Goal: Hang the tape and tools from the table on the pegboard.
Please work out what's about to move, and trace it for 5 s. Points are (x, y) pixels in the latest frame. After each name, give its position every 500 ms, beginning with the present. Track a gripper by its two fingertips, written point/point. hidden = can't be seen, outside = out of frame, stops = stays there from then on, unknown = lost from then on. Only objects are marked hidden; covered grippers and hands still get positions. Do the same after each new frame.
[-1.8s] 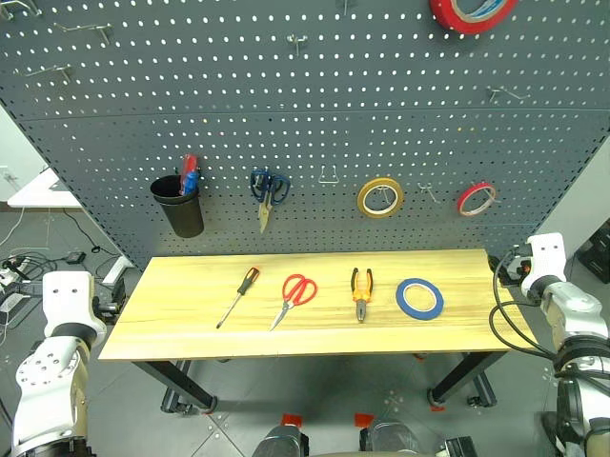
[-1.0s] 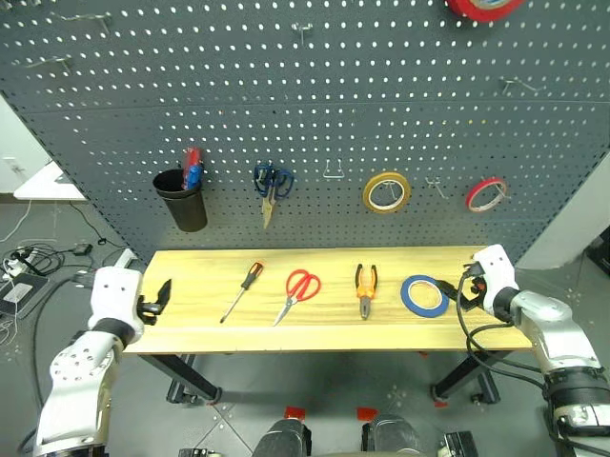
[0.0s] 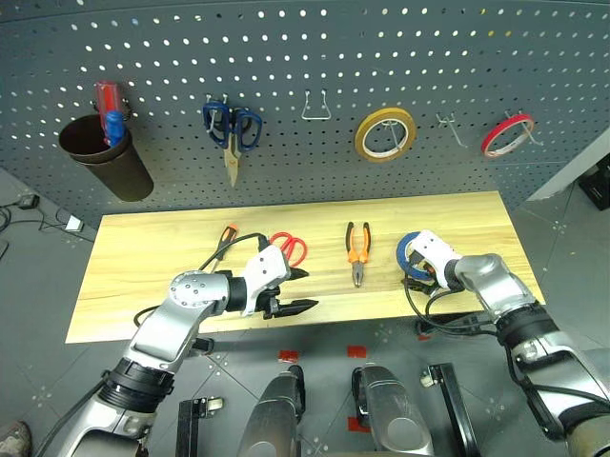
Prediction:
blue tape roll: (419, 255) (430, 250) (453, 182) (450, 153) (443, 146) (437, 141) (433, 137) (432, 136) (427, 138) (421, 145) (421, 148)
orange and black pliers: (357, 252) (362, 253) (359, 251) (354, 250) (352, 247) (350, 245) (348, 243) (344, 240) (349, 217) (301, 96) (271, 43)
red-handled scissors: (283, 260) (288, 259) (282, 260) (278, 261) (275, 260) (273, 259) (270, 257) (270, 256) (268, 259) stops
black and orange screwdriver: (217, 255) (222, 254) (218, 253) (213, 256) (210, 256) (208, 256) (205, 256) (204, 255) (203, 258) (204, 262) (206, 263)
left gripper: (319, 302)/(310, 274) (329, 291)/(318, 263) (351, 246)/(336, 217) (357, 231)/(341, 203) (321, 254)/(307, 226) (275, 286)/(264, 257) (255, 296)/(246, 267) (258, 289)/(248, 262) (258, 263)/(238, 242) (247, 220)/(222, 201) (245, 201)/(218, 186)
right gripper: (401, 282)/(417, 264) (417, 270)/(425, 261) (433, 211)/(439, 203) (425, 182)/(435, 174) (392, 204)/(409, 198) (354, 237)/(379, 234) (332, 249)/(361, 247) (334, 245)/(352, 244) (345, 224)/(355, 222) (295, 112)/(307, 109) (266, 67)/(278, 63)

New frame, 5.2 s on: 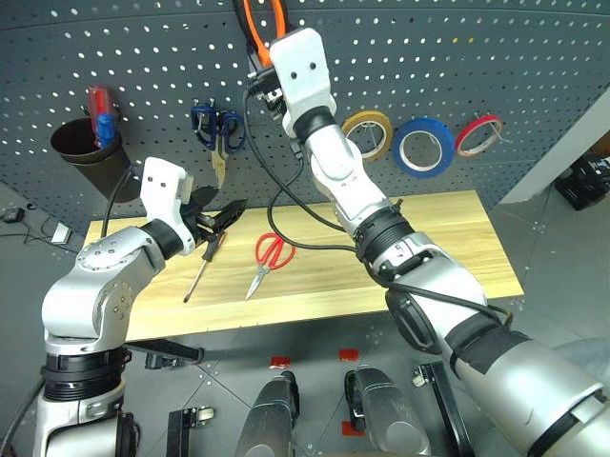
blue tape roll: (422, 148) (425, 149) (423, 148) (422, 148) (429, 141) (439, 133) (441, 131) (441, 130) (439, 131) (439, 133) (434, 138)
orange and black pliers: (268, 46) (284, 40) (299, 60) (305, 60) (288, 26) (294, 35) (298, 38) (293, 45) (304, 67) (304, 75) (303, 82)
red-handled scissors: (270, 261) (271, 261) (270, 261) (270, 261) (270, 256) stops
black and orange screwdriver: (207, 262) (208, 262) (207, 263) (207, 263) (206, 256) (206, 250) (206, 248) (206, 248) (206, 248) hidden (207, 249)
left gripper: (247, 200)/(220, 188) (262, 204)/(234, 194) (262, 212)/(235, 202) (260, 209)/(232, 201) (257, 194)/(230, 185) (263, 194)/(236, 183) (266, 195)/(239, 184) (267, 198)/(240, 188) (268, 212)/(241, 203) (272, 249)/(240, 239) (277, 272)/(252, 264)
right gripper: (263, 72)/(275, 68) (277, 62)/(290, 58) (293, 86)/(306, 83) (300, 88)/(314, 84) (283, 50)/(296, 46) (288, 59)/(300, 55) (291, 59)/(302, 55) (278, 70)/(310, 66) (287, 124)/(327, 117) (307, 229)/(344, 210) (305, 275)/(341, 246)

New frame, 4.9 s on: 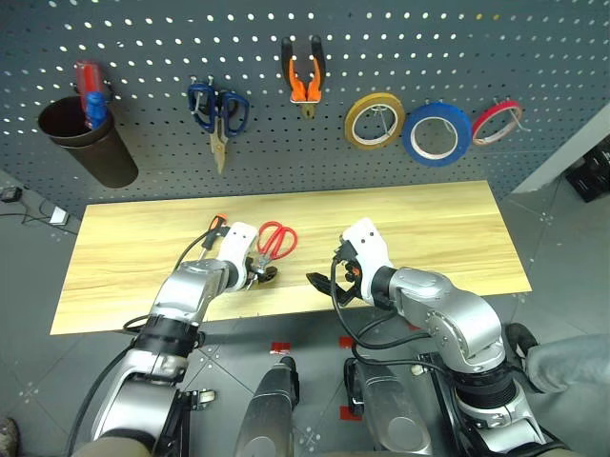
blue tape roll: (437, 135) (426, 149) (424, 150) (422, 151) (420, 152) (418, 152) (417, 152) (410, 152) (414, 139) (407, 143) (400, 148)
orange and black pliers: (304, 77) (301, 100) (301, 101) (300, 103) (299, 103) (298, 104) (296, 105) (290, 108) (284, 90) (278, 97) (273, 104)
red-handled scissors: (272, 250) (275, 263) (262, 252) (248, 242) (236, 220) (224, 193) (213, 157) (213, 154) (202, 141) (197, 147) (193, 154)
black and orange screwdriver: (206, 247) (210, 259) (209, 260) (209, 262) (208, 262) (207, 262) (207, 262) (202, 268) (197, 261) (184, 267) (170, 274)
left gripper: (277, 269)/(249, 261) (274, 280)/(265, 276) (258, 270)/(251, 267) (242, 261)/(236, 259) (231, 241)/(225, 239) (221, 217)/(214, 215) (222, 213)/(190, 205) (206, 251)/(172, 250) (213, 249)/(186, 247) (196, 256)/(177, 253) (178, 262)/(168, 260)
right gripper: (306, 275)/(341, 247) (301, 274)/(338, 246) (304, 266)/(337, 234) (306, 257)/(336, 223) (302, 239)/(334, 204) (295, 213)/(330, 178) (287, 192)/(327, 157) (274, 253)/(306, 221) (252, 255)/(285, 222) (259, 260)/(291, 225) (267, 266)/(296, 229)

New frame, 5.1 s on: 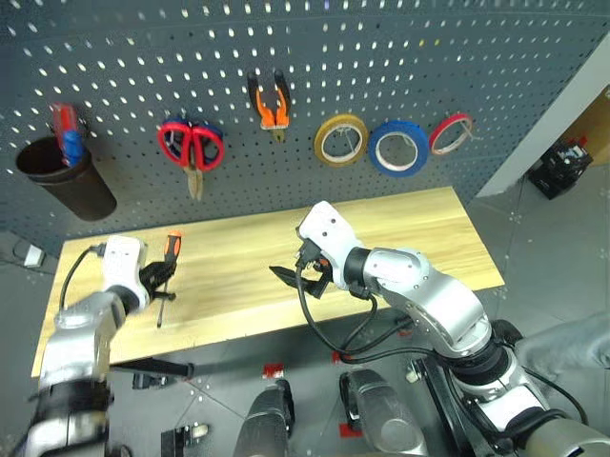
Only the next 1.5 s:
blue tape roll: (398, 149) (394, 158) (394, 163) (394, 168)
orange and black pliers: (272, 106) (275, 117) (278, 123) (281, 129)
red-handled scissors: (192, 155) (199, 163) (204, 167) (209, 170)
black and orange screwdriver: (168, 275) (133, 239) (94, 191) (55, 143)
left gripper: (174, 264)/(166, 261) (140, 224)/(129, 223) (100, 172)/(88, 173) (60, 120)/(47, 124)
right gripper: (269, 267)/(297, 229) (256, 258)/(285, 220) (245, 249)/(275, 211) (234, 240)/(266, 202)

